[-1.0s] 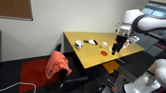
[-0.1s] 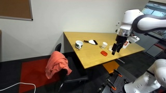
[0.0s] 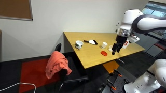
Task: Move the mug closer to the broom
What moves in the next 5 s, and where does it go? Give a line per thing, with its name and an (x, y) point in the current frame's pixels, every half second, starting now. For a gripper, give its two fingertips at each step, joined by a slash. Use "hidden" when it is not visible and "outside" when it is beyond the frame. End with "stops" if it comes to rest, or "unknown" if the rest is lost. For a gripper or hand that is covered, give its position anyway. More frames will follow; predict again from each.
gripper: (117, 52)/(113, 54) (116, 52)/(112, 54) (102, 50)/(95, 49) (97, 45)/(90, 42) (96, 44)/(89, 41) (90, 43)/(85, 39) (84, 44)/(80, 40) (85, 44)/(80, 40) (85, 45)/(80, 41) (86, 46)/(81, 42) (84, 47)/(80, 44)

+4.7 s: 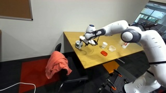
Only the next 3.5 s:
white mug with dark print: (79, 45) (79, 45) (79, 44) (84, 43) (89, 44) (93, 44) (95, 44) (95, 44)
gripper: (85, 46)/(81, 43) (83, 46)/(81, 45) (82, 46)/(82, 45) (87, 45)/(86, 44) (92, 45)/(91, 45) (96, 45)/(95, 45) (97, 46)/(97, 45) (99, 43)/(97, 41)

